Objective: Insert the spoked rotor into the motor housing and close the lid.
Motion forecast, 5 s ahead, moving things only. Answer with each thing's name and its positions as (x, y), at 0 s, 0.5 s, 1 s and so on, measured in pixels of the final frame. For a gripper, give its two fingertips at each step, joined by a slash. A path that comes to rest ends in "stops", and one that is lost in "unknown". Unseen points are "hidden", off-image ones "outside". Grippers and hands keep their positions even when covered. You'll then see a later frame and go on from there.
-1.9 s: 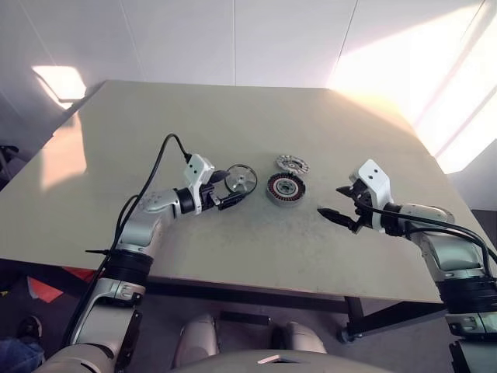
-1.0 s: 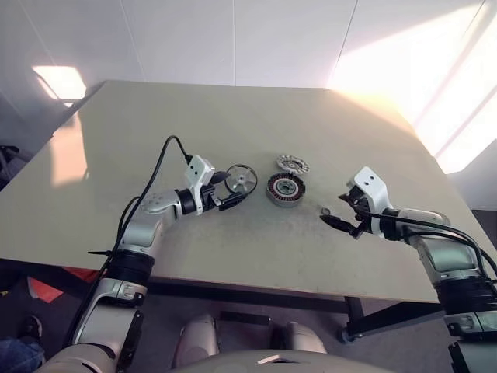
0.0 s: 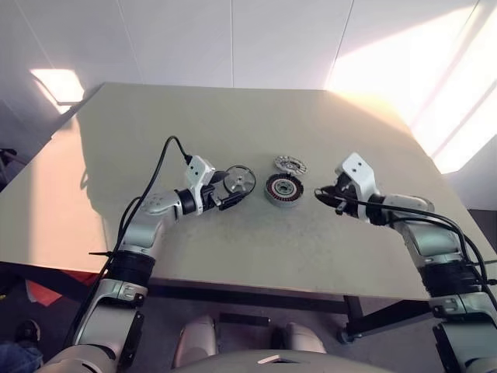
small metal bearing: (318, 192) (282, 186) (285, 187) hidden hidden (285, 187) stops
left gripper: (230, 173)/(245, 194) (228, 173)/(245, 194) (225, 173)/(242, 194) (225, 174)/(241, 195) (224, 176)/(241, 196) (224, 176)/(241, 196) (223, 176)/(240, 196) (222, 175)/(239, 195) (225, 174)/(242, 194) (229, 173)/(247, 192) (237, 170)/(257, 191)
right gripper: (320, 189)/(315, 196) (282, 183)/(280, 189) (285, 178)/(281, 192) (280, 169)/(273, 180) (282, 177)/(278, 184) (283, 182)/(280, 186) (283, 183)/(281, 187) (284, 184)/(282, 188) (285, 180)/(282, 184) (286, 174)/(283, 177) (287, 169)/(284, 172)

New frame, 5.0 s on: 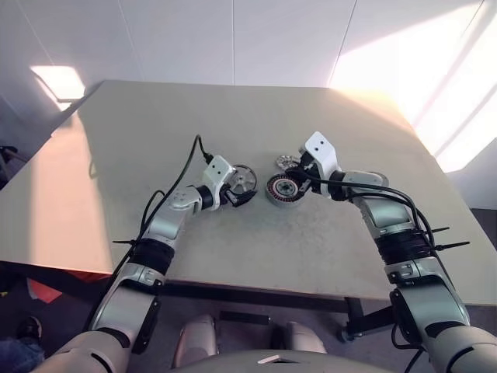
spoked rotor: (241, 180) (240, 180) (240, 180) (243, 179) (245, 178) (261, 169) (288, 171) (295, 177) (296, 182) stops
left gripper: (237, 170)/(257, 191) (229, 169)/(250, 183) (224, 174)/(243, 176) (230, 173)/(243, 173) (237, 172)/(243, 171) (253, 164)/(256, 161) (280, 166)/(283, 164) (287, 173)/(290, 170) (289, 178)/(292, 175) (276, 168)/(279, 164) (246, 164)/(249, 160)
right gripper: (287, 169)/(284, 172) (288, 170)/(286, 173) (289, 171)/(287, 174) (294, 167)/(292, 170) (299, 163)/(297, 166) (324, 155)/(322, 159) (342, 154)/(340, 158) (346, 153)/(344, 157) (346, 151)/(343, 155) (332, 154)/(330, 158) (297, 172)/(295, 175)

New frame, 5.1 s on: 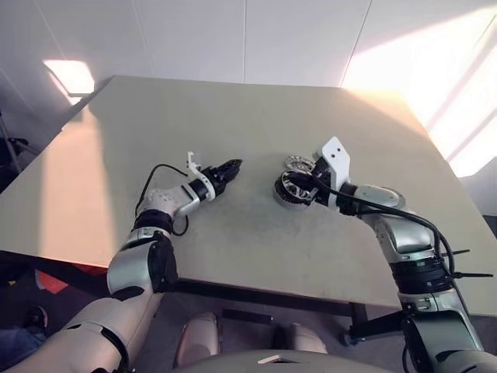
spoked rotor: (297, 185) (294, 186) (292, 187) (290, 187) (288, 185) (285, 183) (283, 183) stops
round motor housing: (293, 192) (292, 191) (291, 191) (290, 190) (288, 188) (285, 186) (283, 186) stops
round metal lid: (301, 166) (301, 166) (301, 166) (300, 165) (298, 163) (295, 162) (293, 162) stops
left gripper: (239, 163)/(242, 160) (236, 163)/(239, 159) (233, 162)/(236, 159) (232, 164)/(235, 162) (230, 169)/(233, 166) (227, 170)/(229, 167) (225, 171)/(227, 168) stops
right gripper: (290, 176)/(287, 179) (298, 168)/(296, 172) (307, 161)/(305, 164) (308, 151)/(307, 154) (303, 159)/(302, 163) (302, 169)/(302, 173) (296, 178)/(297, 182) (291, 177)/(292, 181) (289, 174)/(289, 178) (286, 171)/(287, 175) (291, 168)/(292, 172)

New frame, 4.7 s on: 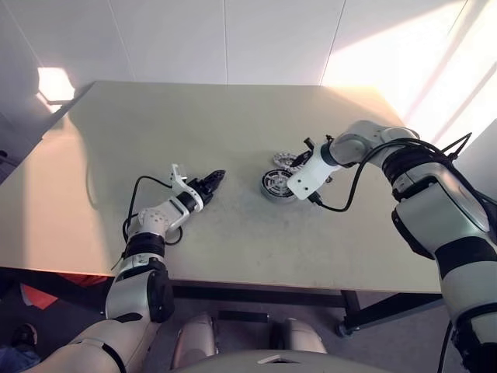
spoked rotor: (280, 183) (280, 183) (279, 183) (274, 183) (270, 183) (262, 183) (261, 184) (279, 186) (277, 191) (257, 188) (257, 192)
round motor housing: (280, 186) (280, 186) (279, 186) (275, 186) (271, 186) (262, 186) (261, 188) (279, 192) (277, 196) (257, 193) (257, 195)
round metal lid: (290, 162) (290, 162) (289, 162) (285, 162) (283, 163) (266, 164) (254, 164) (282, 165) (294, 174) (295, 189) (294, 190)
right gripper: (290, 165)/(291, 169) (291, 170)/(292, 174) (291, 174)/(292, 178) (287, 176)/(288, 180) (280, 180)/(281, 184) (271, 188)/(272, 192) (270, 186)/(271, 197) (280, 172)/(278, 201) (274, 176)/(267, 201) (245, 173)/(243, 183) (263, 157)/(261, 160)

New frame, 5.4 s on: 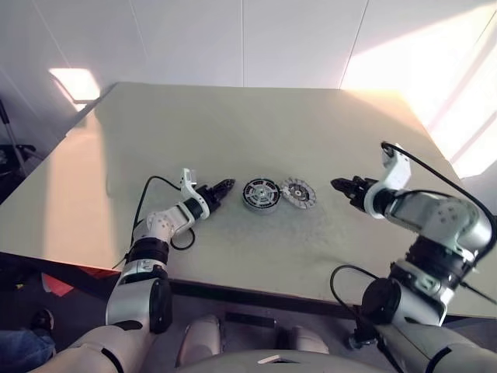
round metal lid: (298, 193) (302, 196) (301, 193) (297, 188) (293, 183) (276, 174) (266, 178) (266, 176) (266, 176) (265, 176) (262, 187)
right gripper: (332, 180)/(331, 183) (321, 198)/(323, 205) (307, 196)/(313, 209) (298, 181)/(305, 197) (290, 165)/(298, 185) (265, 135)/(274, 155) (263, 144)/(262, 149) (265, 165)/(252, 175) (273, 159)/(256, 175) (271, 160)/(255, 176) (267, 172)/(253, 190)

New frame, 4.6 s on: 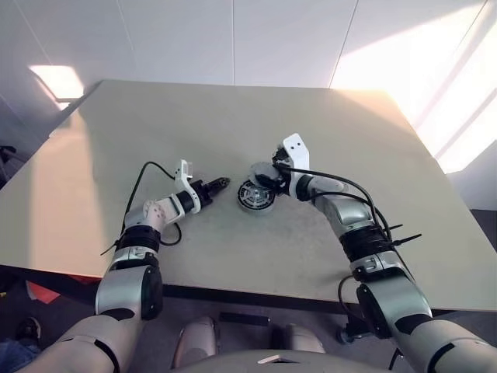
round motor housing: (256, 197) (258, 203) (259, 208) (260, 209) (260, 209) (261, 210) stops
round metal lid: (266, 175) (262, 190) (260, 202) (260, 205) (260, 206) (261, 206) (262, 207) stops
left gripper: (228, 182)/(230, 179) (228, 183)/(230, 180) (228, 183)/(230, 180) (228, 183)/(230, 180) (227, 184)/(229, 181) (227, 186)/(229, 183) (227, 188)/(229, 185) (241, 185)/(244, 181) (259, 180)/(262, 176) (256, 192)/(259, 189) (256, 206)/(259, 203)
right gripper: (273, 159)/(256, 176) (265, 175)/(252, 194) (262, 186)/(251, 207) (263, 190)/(252, 210) (261, 191)/(251, 211) (263, 191)/(252, 211) stops

